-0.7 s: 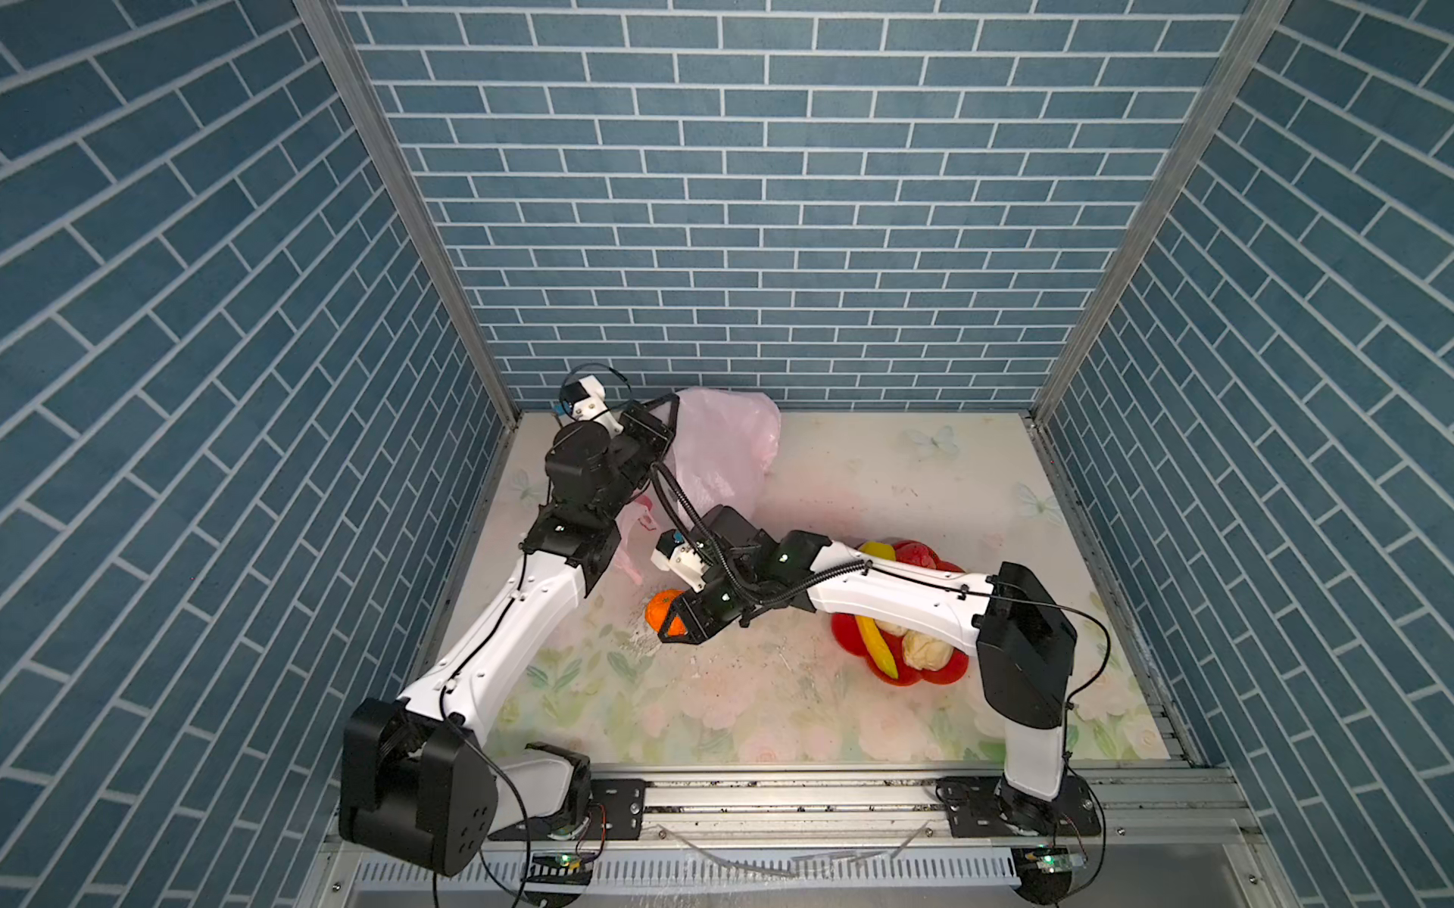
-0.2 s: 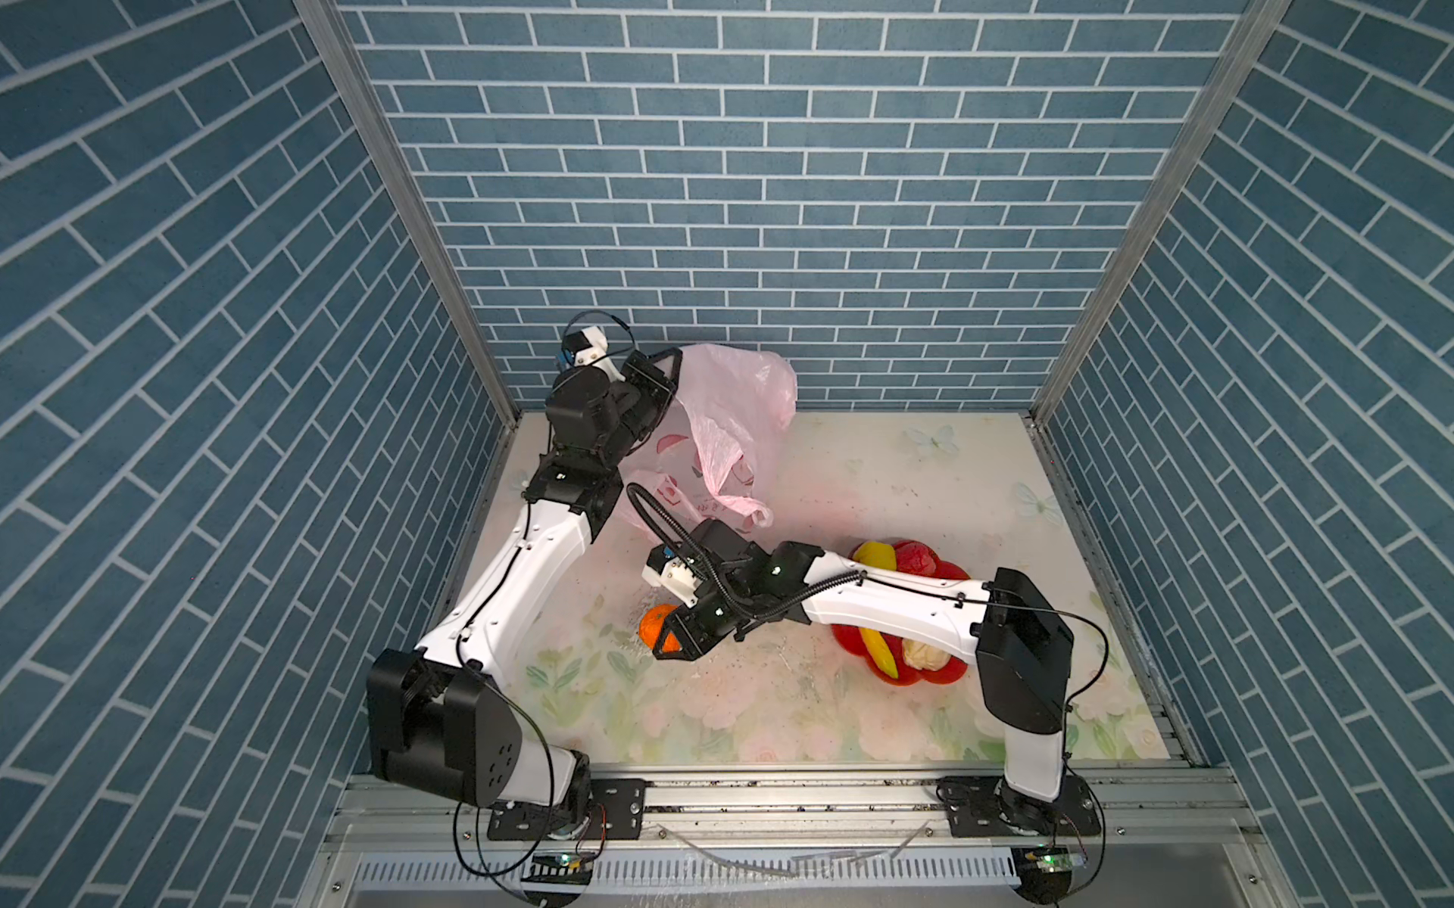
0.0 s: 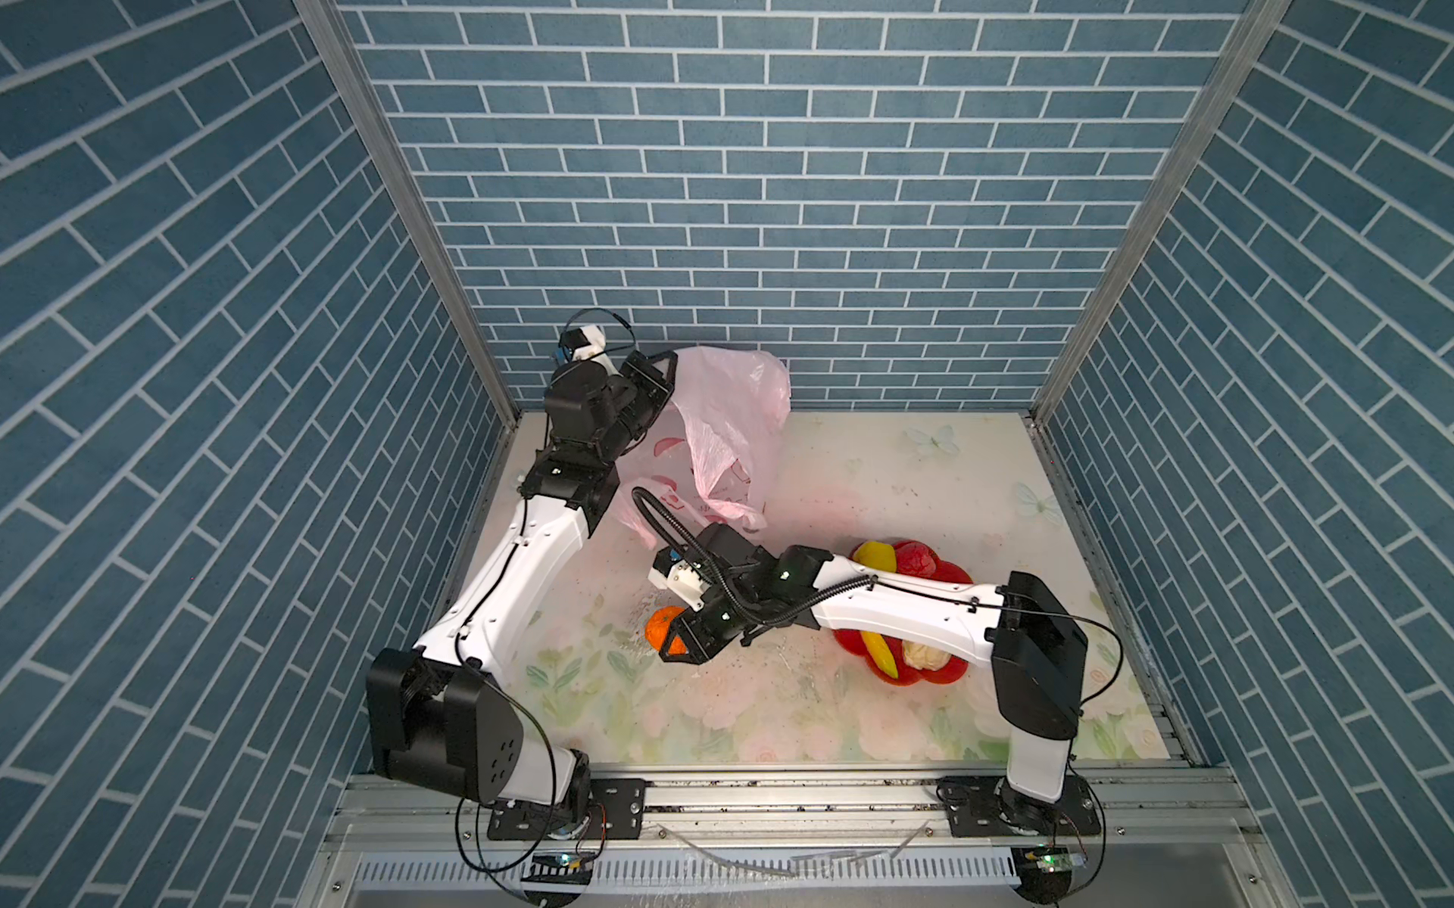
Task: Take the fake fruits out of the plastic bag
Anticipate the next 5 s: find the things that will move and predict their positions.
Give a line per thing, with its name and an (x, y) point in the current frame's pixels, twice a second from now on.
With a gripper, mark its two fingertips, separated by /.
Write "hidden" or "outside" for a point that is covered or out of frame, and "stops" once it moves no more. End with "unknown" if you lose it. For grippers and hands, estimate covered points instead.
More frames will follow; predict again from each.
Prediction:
pink plastic bag: (704, 438) (687, 489) (684, 522) (686, 524) (660, 482) (669, 522) (667, 552) (652, 556) (654, 556) (669, 548) (675, 543)
fake orange fruit: (666, 631) (803, 591) hidden hidden (870, 588) stops
robot's left gripper: (672, 353)/(672, 353) (670, 413)/(670, 413) (669, 430)/(682, 422) (661, 429)/(703, 409) (627, 386)/(677, 365) (647, 523)/(690, 500) (579, 579)/(637, 561) (482, 627)/(546, 591) (507, 599)/(566, 575) (544, 546)/(600, 536) (553, 537)/(609, 531)
robot's right gripper: (665, 654)/(679, 643) (810, 595)/(828, 587) (869, 603)/(889, 597) (865, 621)/(901, 612) (878, 606)/(923, 597) (922, 588)/(974, 587) (970, 591)/(1026, 603) (1013, 592)/(1080, 617) (987, 566)/(1048, 582) (980, 549)/(1037, 562) (983, 538)/(1039, 551)

